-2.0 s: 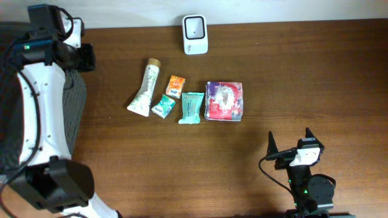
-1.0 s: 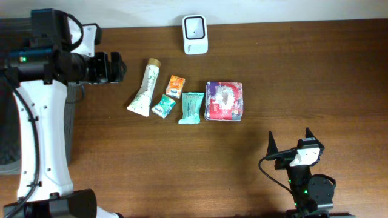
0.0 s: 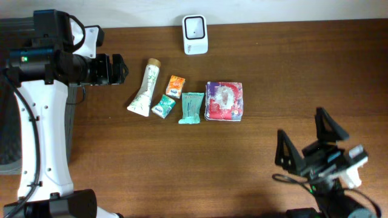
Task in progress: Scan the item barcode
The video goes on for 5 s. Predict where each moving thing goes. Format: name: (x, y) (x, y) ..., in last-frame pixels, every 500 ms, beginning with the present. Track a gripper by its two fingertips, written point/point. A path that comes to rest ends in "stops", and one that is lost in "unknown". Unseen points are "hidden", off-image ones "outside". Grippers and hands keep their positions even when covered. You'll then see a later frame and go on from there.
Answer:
red and purple package: (224, 101) (224, 101) (224, 101) (224, 101) (224, 101) (221, 92) (217, 79) (235, 99) (251, 94) (251, 95) (246, 93)
robot's right gripper: (282, 126)/(316, 106) (250, 104)/(274, 86) (241, 82)/(264, 76) (235, 98)/(256, 104) (228, 105)/(246, 113) (232, 105)/(244, 109) (229, 98)/(229, 98) (234, 68)/(234, 68) (263, 77)/(278, 82) (256, 98)/(269, 105) (257, 106)/(257, 106)

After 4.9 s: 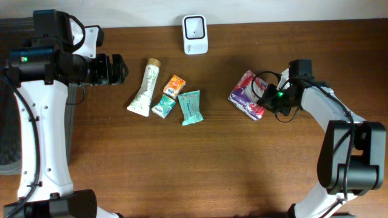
red and purple package: (250, 96) (234, 84) (241, 68) (244, 84) (246, 101) (247, 111) (245, 109) (231, 98) (205, 74) (195, 63) (209, 73)
robot's right gripper: (260, 105)/(260, 105) (245, 87)/(245, 87) (254, 69)/(254, 69) (305, 105)/(305, 105) (245, 107)/(263, 102) (267, 78)/(292, 82) (255, 104)/(266, 109) (246, 77)/(246, 77) (198, 50)/(198, 50) (202, 57)/(202, 57) (205, 68)/(205, 68)

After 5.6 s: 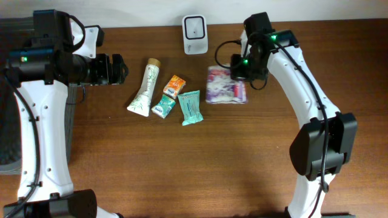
red and purple package: (227, 85) (279, 94) (266, 102) (254, 101) (248, 93) (218, 33) (209, 15) (243, 25) (297, 52) (351, 78) (351, 78)
robot's right gripper: (237, 77)/(237, 77) (291, 90)/(296, 89) (220, 77)/(247, 74) (266, 89)/(289, 91) (256, 104)/(256, 104) (216, 34)/(216, 34) (210, 22)/(210, 22) (281, 24)/(281, 24) (364, 58)/(365, 70) (354, 40)/(361, 60) (206, 83)/(228, 80)

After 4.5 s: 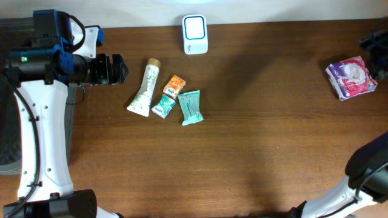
teal wipes packet: (191, 108) (191, 108) (191, 108) (219, 107) (226, 107) (223, 105) (222, 98) (253, 102) stops
robot's right gripper: (354, 40)/(361, 60) (206, 83)/(228, 80) (184, 104)/(195, 101) (219, 107)/(231, 104) (212, 103)/(224, 100) (221, 111)/(227, 110) (218, 102)/(218, 102) (256, 93)/(262, 98) (230, 96)/(251, 95) (256, 93)/(276, 100) (253, 102)/(256, 103)

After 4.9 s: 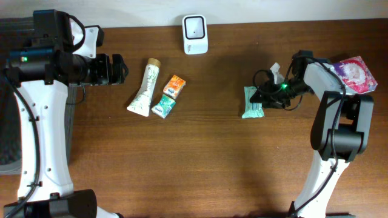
teal wipes packet: (254, 102) (263, 105) (260, 109) (248, 110) (247, 110) (244, 110) (241, 110) (229, 112) (216, 113) (207, 114) (207, 114)
robot's right gripper: (252, 102)/(260, 105) (261, 96)/(261, 96) (249, 110)/(255, 109) (224, 98)/(237, 96) (253, 108)/(253, 108) (231, 111)/(231, 111) (248, 99)/(248, 99) (236, 111)/(236, 111) (207, 113)/(207, 113) (219, 103)/(238, 103) (216, 110)/(242, 113)

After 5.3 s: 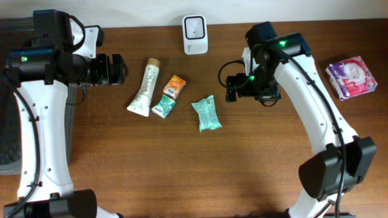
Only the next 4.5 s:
teal wipes packet: (207, 114) (207, 114) (206, 114) (202, 99) (191, 68) (180, 51) (182, 56) (182, 56) (183, 58) (183, 60)
robot's right gripper: (228, 101)/(258, 100) (216, 112)/(235, 115) (208, 120)/(218, 123) (207, 117)/(207, 117) (199, 70)/(199, 70) (189, 57)/(189, 57) (191, 64)/(191, 64) (191, 64)/(191, 64) (192, 66)/(192, 66) (192, 67)/(192, 67)

